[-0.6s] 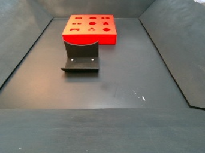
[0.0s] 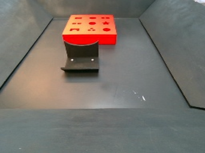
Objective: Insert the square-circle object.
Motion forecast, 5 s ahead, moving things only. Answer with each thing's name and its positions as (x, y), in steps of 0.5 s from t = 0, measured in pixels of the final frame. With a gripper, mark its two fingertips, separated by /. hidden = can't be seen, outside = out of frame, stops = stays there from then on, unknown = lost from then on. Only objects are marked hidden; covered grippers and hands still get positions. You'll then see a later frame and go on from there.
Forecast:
blue square-circle peg: hidden hidden hidden (101, 4) (102, 5) (102, 5) (104, 5) (105, 6) (106, 8) (106, 10) (105, 14)
robot gripper: outside outside outside outside (103, 1)/(102, 0) (103, 1)/(102, 0) (104, 1)/(104, 0) (105, 2)/(104, 2) (106, 4)/(105, 3) (106, 7)/(105, 6) (105, 12)/(105, 10)

